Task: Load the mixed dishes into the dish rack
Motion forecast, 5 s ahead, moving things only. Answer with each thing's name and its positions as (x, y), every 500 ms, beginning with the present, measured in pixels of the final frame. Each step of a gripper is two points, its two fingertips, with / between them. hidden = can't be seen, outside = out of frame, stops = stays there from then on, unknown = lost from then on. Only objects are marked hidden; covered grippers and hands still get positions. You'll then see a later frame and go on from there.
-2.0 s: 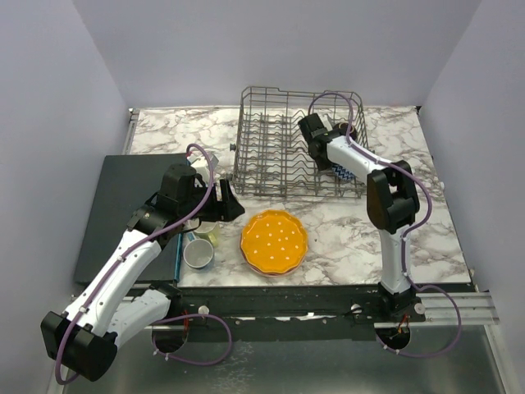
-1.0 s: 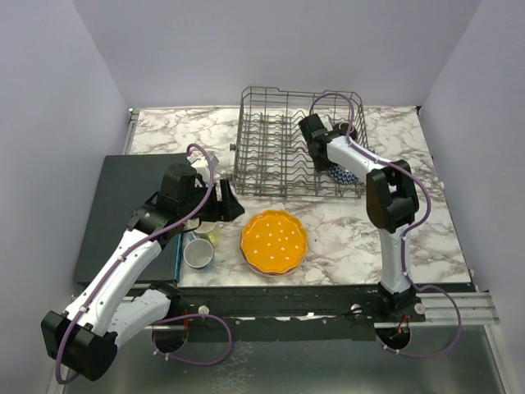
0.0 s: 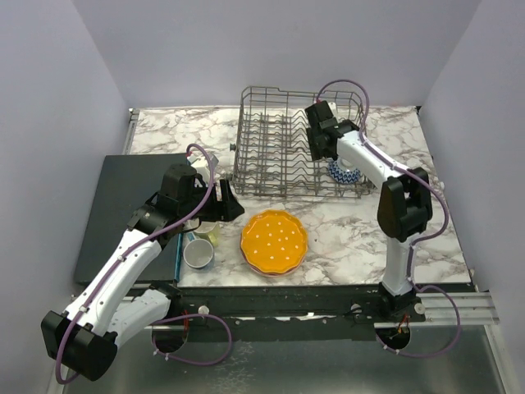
yellow-green mug: (208, 231) (208, 231) (208, 231) (208, 231) (208, 231) (207, 231) (205, 230) (203, 226) (205, 219) (223, 219) (264, 224)
robot's left gripper: (225, 208)/(243, 209) (223, 207)/(241, 208) (219, 206)/(239, 206) (209, 205)/(230, 201) (201, 215)/(222, 209) (207, 219)/(223, 214) (214, 218)/(219, 217) (214, 217)/(216, 217) (214, 208)/(216, 208) (230, 204)/(231, 204) (272, 213)/(274, 213)
robot's right gripper: (322, 156)/(346, 151) (310, 141)/(337, 138) (300, 164)/(325, 160) (295, 200)/(313, 196) (291, 212)/(305, 208) (294, 220)/(308, 216) (294, 223)/(308, 220) (293, 224)/(306, 222) (292, 225)/(306, 223) (294, 219)/(309, 216) (315, 216)/(334, 215)

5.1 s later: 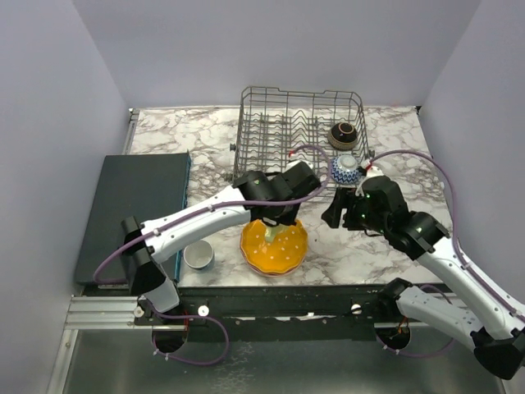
yellow-green mug: (276, 225) (297, 228) (319, 231) (326, 231) (326, 231) (326, 231) (326, 231) (326, 231) (326, 231) (325, 229) (326, 220)
robot's left gripper: (285, 216)/(287, 216) (323, 226)/(325, 227) (332, 230)/(334, 231) (335, 233)/(337, 234) (333, 228)/(345, 235) (333, 219)/(351, 230) (315, 203)/(336, 213) (280, 208)/(302, 215) (265, 211)/(288, 217) (262, 213)/(288, 218) (258, 213)/(285, 219)
robot's right gripper: (323, 215)/(344, 215) (355, 211)/(376, 223) (373, 214)/(390, 233) (378, 217)/(393, 238) (379, 220)/(394, 241) (380, 220)/(395, 241) (358, 216)/(376, 231) (340, 219)/(356, 228) (338, 224)/(348, 229) (339, 229)/(340, 229) (343, 222)/(343, 222)

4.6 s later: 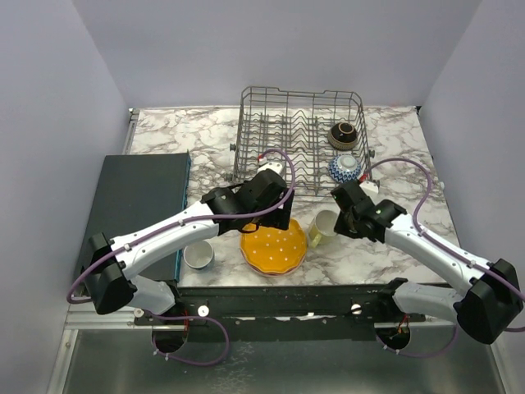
yellow-green mug: (324, 228) (326, 218) (313, 208) (298, 197) (286, 190) (275, 186) (273, 187) (269, 183) (261, 180) (257, 175) (253, 175)
robot's left gripper: (262, 213)/(288, 219) (257, 212)/(285, 217) (253, 202)/(279, 203) (255, 195)/(271, 189) (258, 186)/(262, 178) (260, 183)/(259, 175) (260, 182)/(256, 175) (256, 175)/(252, 168) (253, 171)/(248, 166) stops
robot's right gripper: (339, 229)/(340, 229) (342, 219)/(342, 219) (329, 207)/(329, 207) (315, 194)/(316, 194) (304, 183)/(304, 183) (289, 177)/(289, 177) (287, 180)/(287, 179) (283, 174)/(283, 174) (271, 172)/(271, 172) (268, 168)/(268, 168) (266, 169)/(266, 169)

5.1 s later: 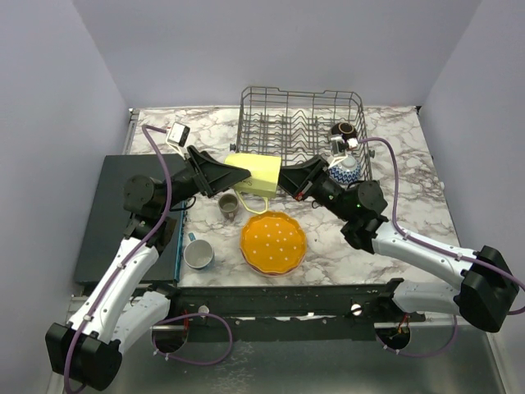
yellow-green mug: (253, 176) (255, 174) (258, 174) (261, 168) (263, 147) (271, 134) (279, 129) (275, 124) (265, 125) (257, 127) (259, 130)
robot's left gripper: (251, 169)/(248, 168) (252, 169)/(250, 167) (254, 170)/(253, 167) (254, 163)/(259, 159) (248, 143)/(262, 138) (256, 126)/(276, 122) (262, 117)/(286, 117) (257, 114)/(280, 114) (246, 117)/(268, 118) (239, 117)/(260, 117) (242, 123)/(263, 123)
robot's right gripper: (265, 169)/(266, 169) (267, 169)/(267, 169) (277, 172)/(278, 168) (303, 175)/(306, 170) (318, 189)/(325, 185) (322, 201)/(332, 198) (324, 207)/(335, 204) (326, 209)/(337, 207) (324, 210)/(336, 207) (318, 210)/(331, 207) (314, 209)/(328, 206)

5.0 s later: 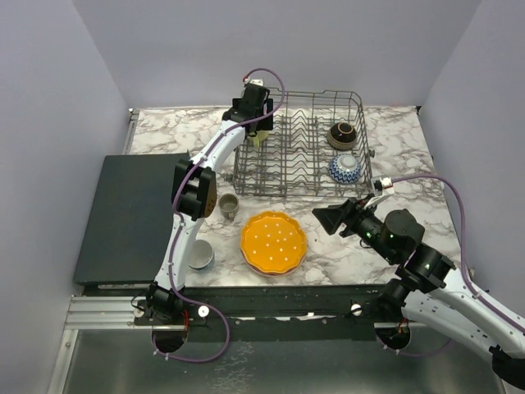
robot's left gripper: (242, 123)/(263, 123) (242, 125)/(263, 125) (242, 124)/(263, 124) (241, 124)/(264, 124) (243, 120)/(267, 119) (244, 118)/(269, 119) (243, 111)/(270, 112) (233, 126)/(262, 124) (212, 154)/(242, 152) (185, 180)/(216, 177) (167, 193)/(198, 186)
robot's right gripper: (314, 209)/(328, 206) (314, 209)/(328, 206) (315, 209)/(330, 206) (314, 209)/(330, 206) (315, 209)/(331, 205) (315, 210)/(332, 206) (313, 210)/(331, 207) (297, 213)/(315, 209) (268, 216)/(284, 211) (240, 228)/(256, 222) (216, 237)/(231, 229)

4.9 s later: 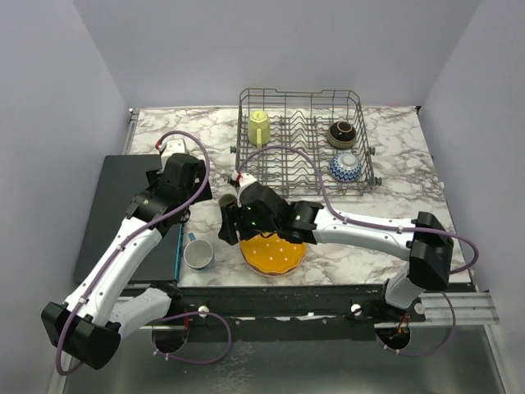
blue flower mug: (199, 254) (199, 254) (199, 254) (200, 254) (204, 254) (214, 259) (224, 256) (239, 236) (253, 215) (262, 199) (263, 186)
robot's left gripper: (170, 192)/(201, 186) (159, 197)/(188, 187) (156, 196)/(184, 185) (155, 197)/(183, 185) (155, 196)/(183, 185) (156, 197)/(183, 186) (164, 197)/(192, 186) (184, 195)/(211, 184) (212, 191)/(232, 180) (228, 189)/(242, 176) (237, 183)/(243, 171)
robot's right gripper: (220, 235)/(235, 227) (208, 244)/(222, 236) (202, 245)/(214, 238) (208, 249)/(216, 244) (215, 249)/(215, 249) (225, 253)/(225, 252) (236, 248)/(236, 248) (250, 236)/(250, 236) (267, 217)/(267, 217) (281, 198)/(281, 198) (282, 187)/(282, 187)

